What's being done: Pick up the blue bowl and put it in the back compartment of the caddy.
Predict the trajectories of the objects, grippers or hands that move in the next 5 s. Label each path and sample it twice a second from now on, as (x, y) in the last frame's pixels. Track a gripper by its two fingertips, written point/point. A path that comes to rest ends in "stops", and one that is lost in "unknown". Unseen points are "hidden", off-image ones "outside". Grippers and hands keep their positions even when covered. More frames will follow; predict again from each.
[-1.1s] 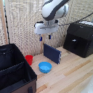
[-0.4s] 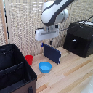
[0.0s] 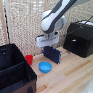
blue bowl: (45, 67) (45, 67) (45, 67) (46, 68) (46, 68) (44, 70) (42, 60) (40, 48) (36, 37) (24, 34) (11, 36)
gripper: (52, 50)/(45, 52) (55, 59)/(47, 61) (57, 65)/(49, 67) (57, 68)/(49, 71) (54, 70)/(49, 72) (50, 69)/(50, 70) (50, 59)/(49, 59) (48, 45)/(48, 45) (42, 36)/(42, 36) (31, 33)/(31, 33) (19, 35)/(18, 35)

